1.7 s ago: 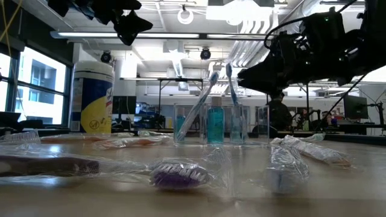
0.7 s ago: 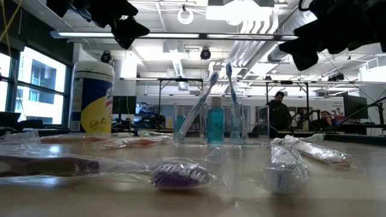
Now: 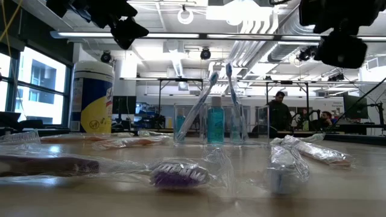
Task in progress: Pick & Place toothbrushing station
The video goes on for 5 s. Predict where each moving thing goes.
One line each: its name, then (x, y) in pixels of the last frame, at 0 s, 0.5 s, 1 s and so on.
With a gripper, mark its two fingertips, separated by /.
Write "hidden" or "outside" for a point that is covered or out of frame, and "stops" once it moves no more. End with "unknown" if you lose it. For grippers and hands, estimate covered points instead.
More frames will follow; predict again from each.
wrapped orange toothbrush: (317, 151) (317, 152) (318, 152) (319, 153) (320, 154) (327, 150) (332, 140) (334, 90) (274, 51) (249, 53) (247, 62)
robot's left gripper: (147, 34)/(136, 16) (140, 45)/(129, 28) (136, 49)/(122, 32) (132, 53)/(117, 36) (132, 53)/(117, 37) (132, 53)/(117, 37) (132, 53)/(117, 37) (133, 52)/(118, 35) (139, 50)/(127, 35) (140, 51)/(127, 37) (142, 48)/(129, 34)
robot's right gripper: (315, 34)/(315, 58) (303, 61)/(315, 82) (289, 106)/(308, 119) (291, 144)/(312, 152) (293, 150)/(309, 155) (308, 155)/(309, 156) (320, 140)/(320, 140) (311, 89)/(311, 89) (266, 35)/(266, 36) (235, 23)/(235, 23) (246, 44)/(246, 44)

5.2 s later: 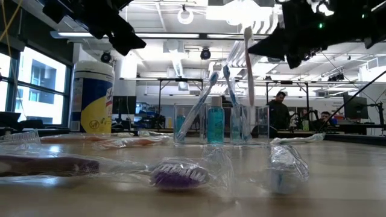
wrapped orange toothbrush: (250, 66) (248, 81) (246, 95) (245, 99) (244, 101) stops
wrapped grey toothbrush: (18, 139) (18, 139) (18, 139) (18, 139) (18, 139) (18, 139) (18, 139) (18, 139) (20, 138) (23, 136) (37, 127)
robot's left gripper: (145, 46)/(133, 32) (148, 50)/(139, 38) (147, 51)/(139, 39) (146, 53)/(137, 40) (140, 69)/(132, 58) (75, 105)/(75, 92) (12, 108)/(15, 98) outside outside outside (29, 126)/(29, 126)
robot's right gripper: (248, 51)/(248, 51) (248, 62)/(248, 62) (243, 78)/(243, 78) (241, 80)/(242, 81) (238, 70)/(242, 79) (238, 68)/(242, 78) (238, 65)/(242, 75) (238, 55)/(241, 67) (242, 33)/(240, 49) (249, 21)/(242, 38) (249, 21)/(242, 38)

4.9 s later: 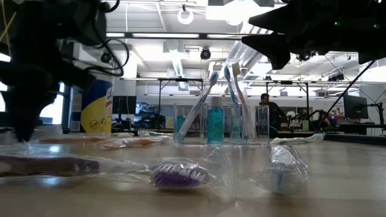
wrapped grey toothbrush: (25, 135) (83, 95) (141, 54) (178, 40) (188, 49) (189, 65) (190, 81) (186, 89) (183, 97) (184, 100) (185, 103)
robot's left gripper: (23, 137)/(23, 137) (96, 65)/(96, 65) (161, 19)/(161, 19) (176, 2)/(176, 2) (188, 29)/(188, 29) (187, 40)/(187, 40) (192, 58)/(192, 58) (188, 72)/(188, 72) (187, 75)/(187, 74) (188, 82)/(189, 78) (187, 83)/(190, 73)
robot's right gripper: (249, 21)/(242, 38) (250, 21)/(243, 39) (250, 28)/(243, 44) (249, 30)/(243, 46) (249, 29)/(243, 45) (249, 31)/(243, 46) (249, 31)/(243, 46) (249, 32)/(243, 46) stops

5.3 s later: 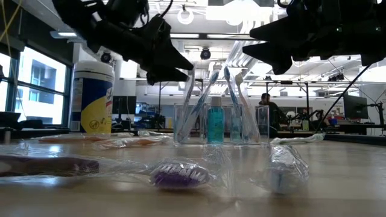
robot's left gripper: (188, 79)/(192, 69) (182, 78)/(185, 68) (173, 69)/(176, 59) (126, 76)/(124, 69) (99, 105)/(95, 102) (101, 110)/(106, 110) (98, 118)/(104, 118) (94, 122)/(100, 124) (84, 138)/(90, 142) (81, 146)/(83, 147) (84, 144)/(84, 144)

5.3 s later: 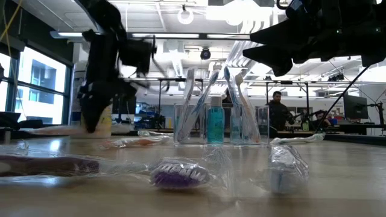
wrapped orange toothbrush: (79, 130) (108, 85) (147, 38) (168, 16) (174, 10) (186, 33) (190, 54) (192, 58) (193, 64) (194, 71) (193, 76)
robot's left gripper: (89, 130)/(89, 130) (113, 87)/(113, 86) (155, 33)/(155, 32) (175, 5)/(175, 5) outside (189, 27)/(189, 26) (192, 50)/(192, 50) (195, 54)/(195, 53) (195, 61)/(195, 61) (197, 71)/(196, 70) (195, 75)/(195, 74)

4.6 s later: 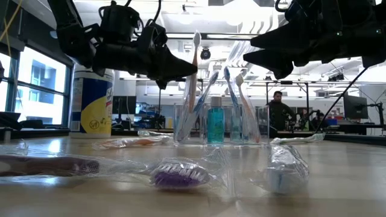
wrapped orange toothbrush: (194, 72) (193, 77) (191, 82) (193, 89) (201, 98) stops
robot's left gripper: (196, 71)/(196, 70) (195, 75)/(195, 74) (194, 80)/(194, 79) (194, 84)/(193, 79) (194, 85)/(193, 78) (194, 77)/(193, 70) (184, 61)/(181, 53) (175, 58)/(168, 47) (172, 46)/(162, 32) (154, 16)/outside outside
robot's right gripper: (250, 43)/(243, 56) (250, 41)/(243, 55) (249, 41)/(243, 55) (248, 42)/(242, 56) (248, 42)/(242, 56) (251, 39)/(244, 53) (270, 43)/(266, 58) (309, 13)/(283, 35) (305, 5)/(272, 24) (295, 51)/(262, 63) (323, 81)/(270, 94)

